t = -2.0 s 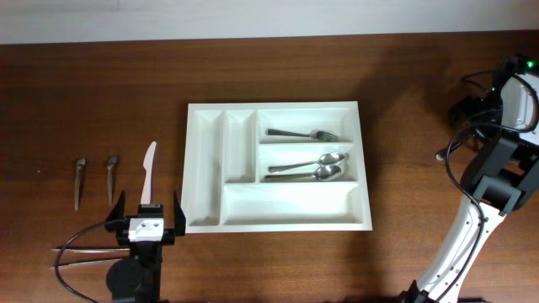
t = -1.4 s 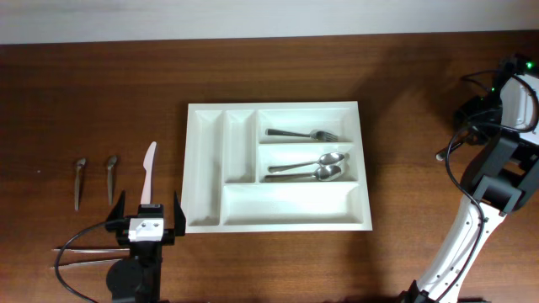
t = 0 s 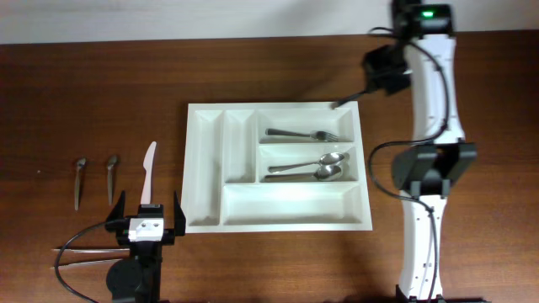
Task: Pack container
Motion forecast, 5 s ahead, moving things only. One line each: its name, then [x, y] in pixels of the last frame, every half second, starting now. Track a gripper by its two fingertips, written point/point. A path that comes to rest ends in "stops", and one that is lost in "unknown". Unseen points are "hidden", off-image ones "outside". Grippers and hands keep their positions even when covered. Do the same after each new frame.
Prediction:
metal fork: [368, 91] [310, 120] [313, 128] stops
robot's left gripper: [125, 193]/[173, 193] [125, 193]/[173, 193] [125, 193]/[173, 193] [125, 193]/[173, 193] [125, 193]/[173, 193] [125, 193]/[173, 193] [125, 193]/[173, 193] [125, 193]/[173, 193] [125, 193]/[173, 193] [117, 197]/[166, 194] [120, 187]/[165, 181]
robot's right gripper: [367, 90]/[367, 90] [313, 100]/[315, 104] [328, 90]/[334, 110] [436, 83]/[459, 114] [452, 94]/[485, 121] [471, 141]/[518, 164] [496, 162]/outside [503, 176]/outside [495, 178]/[531, 210] stops

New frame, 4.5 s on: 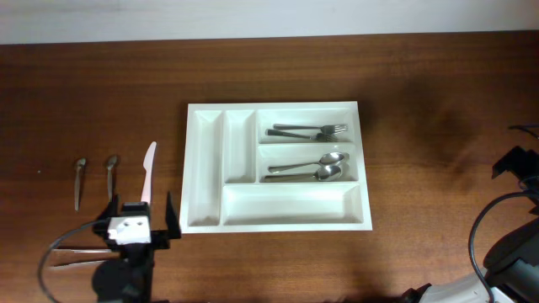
robot's left gripper: [117, 197]/[166, 194] [120, 187]/[165, 181] [106, 244]/[124, 202] [111, 279]/[111, 236] [120, 265]/[124, 224] [113, 273]/[118, 232] [98, 276]/[103, 234] [103, 279]/[108, 238] [103, 278]/[107, 237] [109, 283]/[110, 243] [107, 283]/[107, 243]

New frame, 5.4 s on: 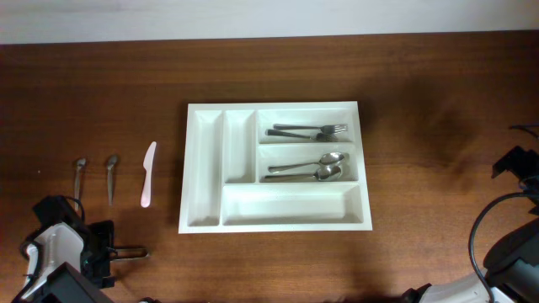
metal tongs: [101, 255] [101, 255] [101, 255] [97, 250] [104, 209] [143, 138] [220, 148] [259, 164] [272, 186] [285, 207] [284, 208]
robot's left gripper: [108, 285]/[108, 245] [113, 282]/[112, 242] [113, 275]/[113, 243] [114, 259]/[115, 252] [93, 228]/[94, 225] [173, 144]/[177, 142] [239, 157]/[244, 159] [266, 172]/[268, 176] [269, 192]/[270, 196] [273, 206]/[274, 212] [278, 202]/[278, 213]

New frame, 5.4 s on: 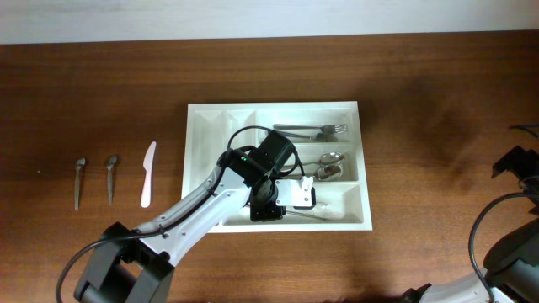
pale pink plastic knife: [148, 174] [148, 174] [148, 174] [148, 174] [148, 174] [148, 174] [148, 174] [148, 174] [145, 159] [142, 140] [189, 129]
robot's left gripper: [279, 199]/[279, 212] [283, 179]/[285, 219] [298, 130]/[313, 172] [165, 126]/[209, 126] [123, 157]/[166, 151] [131, 176]/[170, 170] [135, 186]/[172, 180] [143, 183]/[163, 180] [152, 178]/[154, 177] [145, 160]/[148, 159] [193, 118]/[196, 118]

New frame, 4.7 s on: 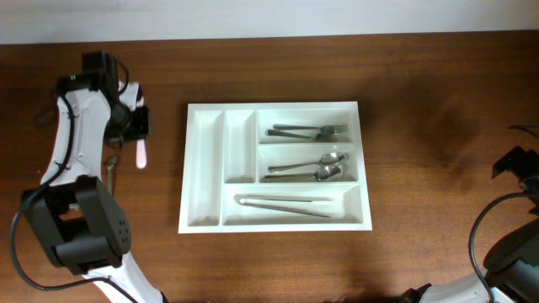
pale pink plastic knife: [141, 133] [221, 126] [244, 133] [242, 144] [240, 152] stops
robot's left gripper: [142, 134]/[146, 134] [229, 125]/[233, 125] [241, 139]/[244, 139] [237, 140]/[242, 140] [227, 140]/[249, 139] [149, 113]/[193, 114] [85, 155]/[127, 142] [105, 174]/[144, 162] [91, 175]/[131, 166] [98, 174]/[136, 165] [96, 180]/[134, 169]

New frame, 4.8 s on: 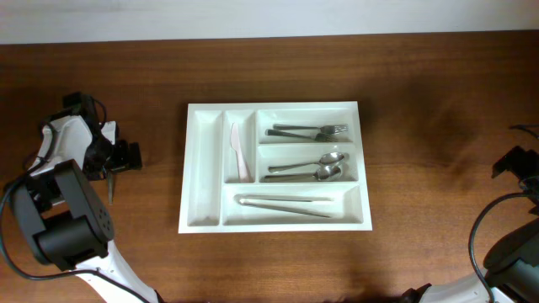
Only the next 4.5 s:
small metal spoon: [111, 177] [111, 177] [111, 177] [111, 177] [113, 175] [119, 171] [125, 167] [141, 150] [196, 145] [211, 165]
robot's left gripper: [101, 177]/[139, 168] [94, 180]/[132, 170] [95, 180]/[133, 171] [98, 183]/[135, 173] [109, 178]/[122, 175] [114, 177]/[116, 176] [118, 181]/[118, 181] [149, 151]/[149, 151] [199, 143]/[199, 143] [199, 142]/[215, 144]

